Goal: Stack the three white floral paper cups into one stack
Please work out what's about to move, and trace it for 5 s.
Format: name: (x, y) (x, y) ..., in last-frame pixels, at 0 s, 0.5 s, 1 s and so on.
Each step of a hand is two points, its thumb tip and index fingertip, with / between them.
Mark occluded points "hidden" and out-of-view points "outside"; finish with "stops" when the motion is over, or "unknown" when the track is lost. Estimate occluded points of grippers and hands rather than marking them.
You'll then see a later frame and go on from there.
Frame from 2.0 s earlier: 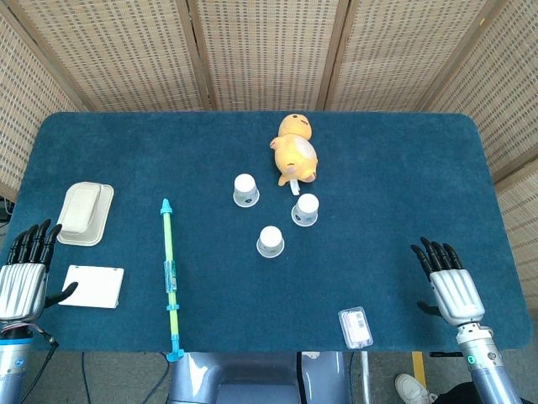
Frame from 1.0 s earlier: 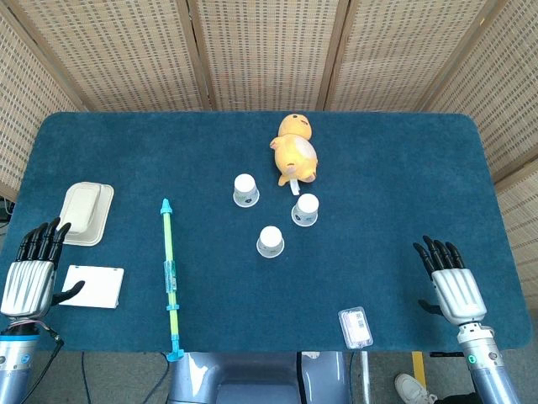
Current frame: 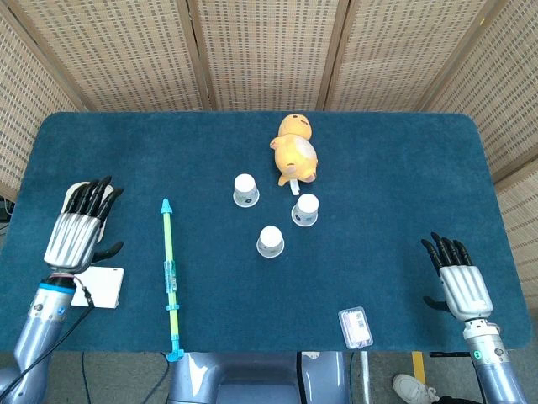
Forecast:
white floral paper cup: (245, 190) (245, 190) (245, 190) (245, 190) (245, 190) (244, 190) (243, 192) (252, 203) (256, 228) (259, 231) (271, 235)
left robot hand: (122, 243)/(123, 189) (175, 213)/(184, 170) (208, 200)/(221, 162) (230, 195)/(245, 159) (250, 199)/(261, 165) (246, 200)/(255, 170) (240, 201)/(249, 171) (244, 211)/(257, 179) (245, 236)/(264, 204) (250, 239)/(270, 208) (263, 243)/(284, 214)
right robot hand: (424, 298)/(422, 240) (430, 295)/(431, 237) (435, 293)/(439, 235) (437, 291)/(442, 234) (443, 290)/(449, 233) stops

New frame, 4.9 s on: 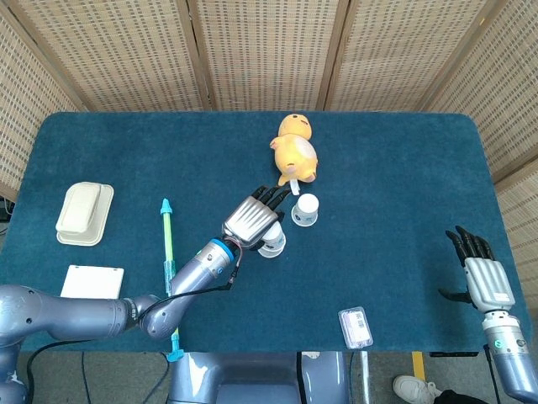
white floral paper cup: (305, 210) (305, 210) (305, 210) (305, 210) (305, 210) (305, 210) (306, 212) (304, 209) (298, 200) (284, 213) (276, 228)
left robot hand: (263, 243)/(283, 215) (262, 243)/(286, 208) (237, 247)/(261, 203) (145, 275)/(153, 225) (108, 289)/(109, 239) (103, 283)/(101, 232) (106, 283)/(106, 232) stops
right robot hand: (439, 290)/(446, 231) (440, 289)/(448, 231) (439, 285)/(445, 229) (425, 261)/(426, 216) (356, 234)/(346, 195) (315, 229)/(300, 189) (312, 225)/(300, 190) (309, 220)/(300, 187) (303, 211)/(296, 177) (291, 225)/(281, 189) (282, 239)/(270, 204)

